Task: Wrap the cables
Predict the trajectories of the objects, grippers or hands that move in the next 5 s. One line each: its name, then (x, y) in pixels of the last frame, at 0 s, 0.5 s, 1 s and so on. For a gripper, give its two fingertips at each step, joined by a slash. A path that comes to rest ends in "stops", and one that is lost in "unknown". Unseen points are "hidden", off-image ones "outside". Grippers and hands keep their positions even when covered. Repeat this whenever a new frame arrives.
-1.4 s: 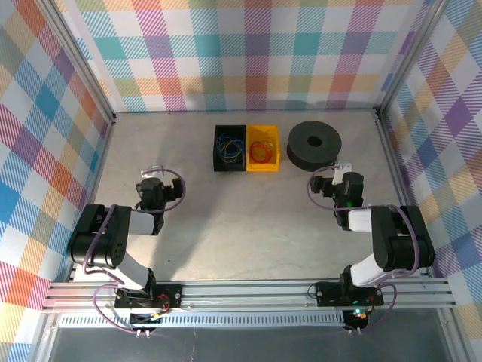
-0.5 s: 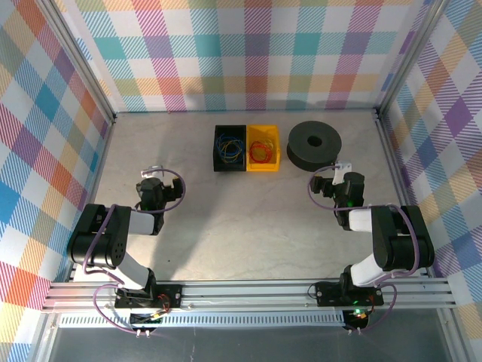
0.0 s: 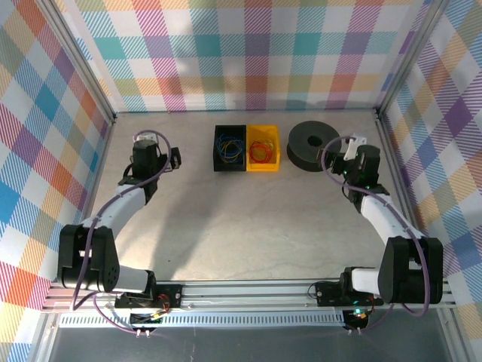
dark grey spool: (314, 146) (318, 146) (321, 147) (325, 147) (312, 164) (270, 197) (248, 209) stops
robot's left gripper: (148, 153)/(175, 150) (162, 183)/(188, 182) (162, 189)/(189, 189) stops
robot's right gripper: (327, 150)/(353, 152) (327, 148)/(340, 161) (329, 145)/(332, 151) (339, 144)/(340, 144) (329, 163)/(330, 163) (277, 199)/(278, 199) (266, 201)/(266, 201) (269, 201)/(277, 203) (263, 167)/(284, 164) (247, 163)/(261, 154) (250, 163)/(259, 156)

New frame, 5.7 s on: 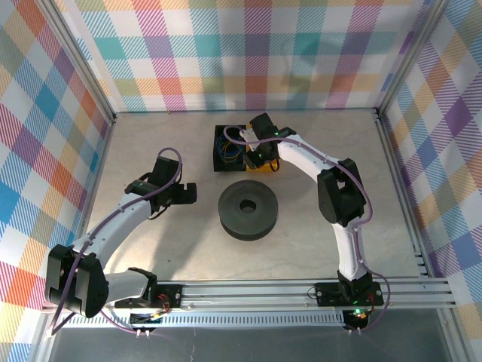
red cable: hidden hidden hidden (257, 150) (249, 162) (241, 173) (238, 172) (237, 173) (237, 173) (236, 171) (239, 167)
robot's left gripper: (164, 189)/(192, 191) (164, 189)/(192, 191) (164, 189)/(192, 191) (165, 189)/(193, 191) (189, 177)/(213, 180) (215, 170)/(225, 173) (219, 172)/(226, 174) (222, 171)/(225, 172) (223, 171)/(224, 172) (223, 172)/(223, 172) (191, 169)/(191, 169)
robot's right gripper: (251, 160)/(258, 155) (256, 159)/(257, 158) (258, 149)/(258, 149) (261, 142)/(261, 142) (259, 161)/(259, 161) (255, 173)/(255, 173) (251, 171)/(251, 171) (250, 172)/(250, 172) (249, 171)/(249, 171) (250, 171)/(250, 171) (296, 156)/(296, 156)

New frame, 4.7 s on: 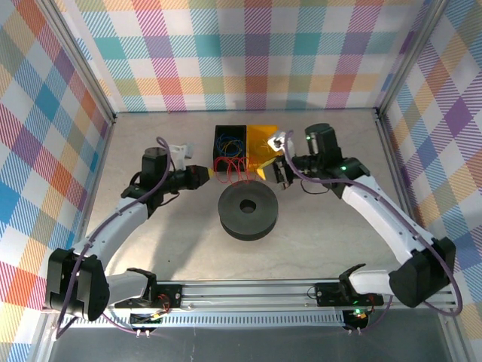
red cable: (235, 170) (242, 164) (249, 165) (254, 167) (254, 167) (254, 166) (252, 164) (251, 167) (249, 170) (249, 169) (253, 168)
robot's left gripper: (212, 170)/(212, 170) (181, 170)/(181, 170) (153, 170)/(153, 170) (136, 167)/(136, 167) (138, 167)/(138, 167) (110, 162)/(110, 162) (111, 161)/(111, 161) (139, 154)/(139, 154) (144, 153)/(144, 153) (158, 149)/(158, 149) (161, 146)/(161, 146)
robot's right gripper: (260, 167)/(260, 166) (315, 155)/(315, 155) (350, 157)/(351, 157) (366, 160)/(366, 160) (370, 165)/(370, 165) (390, 162)/(390, 162) (395, 158)/(395, 158) (352, 150)/(354, 151) (336, 153)/(352, 159) (241, 146)/(254, 132) (203, 146)/(213, 135)

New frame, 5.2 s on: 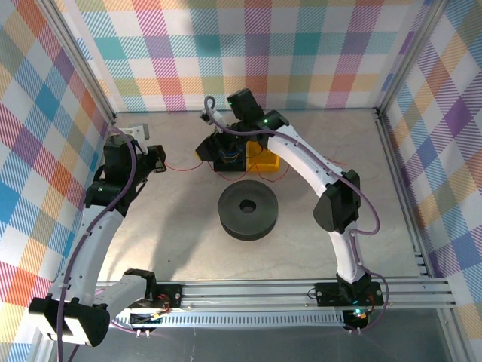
red cable: (255, 167) (255, 165) (256, 164) (258, 161) (258, 155) (255, 154) (274, 159) (269, 157) (264, 157) (263, 157) (256, 164)
robot's left gripper: (162, 146)/(162, 146) (162, 142)/(162, 142) (164, 142)/(164, 142) (169, 143)/(169, 143) (171, 142)/(171, 142) (159, 141)/(159, 141) (138, 138)/(138, 138) (153, 157)/(177, 153) (180, 145)/(194, 143) (189, 146)/(189, 146) (166, 146)/(166, 146)
robot's right gripper: (197, 151)/(206, 140) (200, 160)/(210, 150) (210, 161)/(219, 150) (205, 157)/(214, 148) (213, 153)/(215, 151) (224, 151)/(224, 151) (237, 156)/(237, 155) (235, 150)/(235, 150) (224, 151)/(224, 151) stops

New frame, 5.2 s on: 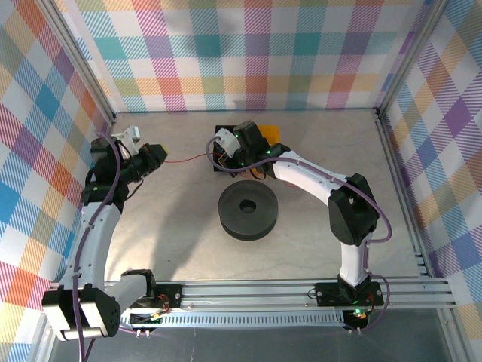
dark grey spool: (248, 210) (248, 210) (248, 210) (248, 210) (236, 206) (206, 195) (188, 196) (184, 200) (181, 205) (179, 202) (178, 195)
red cable: (252, 167) (260, 161) (266, 154) (268, 152) (269, 152) (269, 152) (269, 152) (270, 153) (270, 153) (270, 156) (270, 161)
robot's left gripper: (165, 147)/(165, 147) (138, 155)/(162, 152) (187, 196)/(209, 197) (217, 207)/(235, 205) (240, 198)/(241, 197) (212, 184)/(213, 184) (198, 185)/(200, 185) (168, 167)/(197, 175) (140, 185)/(171, 188) (164, 190)/(166, 190) (165, 178)/(166, 178)
robot's right gripper: (225, 155)/(226, 155) (242, 151)/(242, 150) (241, 144)/(241, 143) (241, 142)/(241, 142) (241, 143)/(242, 143) (243, 142)/(243, 142) (243, 142)/(243, 142) (243, 142)/(243, 142) (242, 145)/(242, 145) (241, 146)/(242, 146) (239, 157)/(240, 157)

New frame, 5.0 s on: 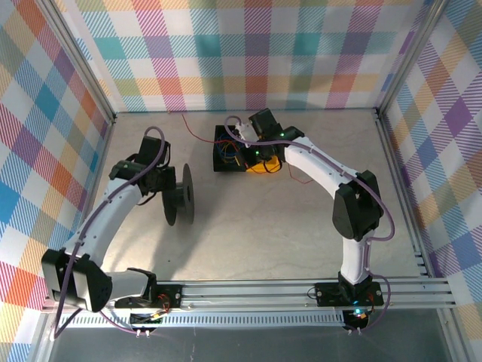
dark grey spool: (178, 195) (179, 183) (179, 179) (178, 180) (179, 183) (180, 181) (179, 178) (177, 175) stops
red cable: (270, 161) (265, 175) (265, 183) (268, 186) (270, 189) (266, 186) (265, 185) (266, 186) (269, 190) (270, 195) (267, 195)
robot's left gripper: (165, 178)/(166, 178) (166, 162)/(166, 162) (165, 162)/(167, 162) (163, 158)/(168, 158) (165, 159)/(167, 159) (167, 158)/(167, 158) (162, 151)/(162, 151) (162, 149)/(162, 149) stops
robot's right gripper: (240, 157)/(240, 157) (226, 173)/(226, 173) (226, 177)/(226, 177) (229, 184)/(229, 184) (232, 187)/(232, 187) (233, 185)/(233, 185) (227, 171)/(227, 171) (234, 183)/(234, 183) (229, 189)/(229, 189) (234, 197)/(234, 197) (225, 192)/(225, 192)

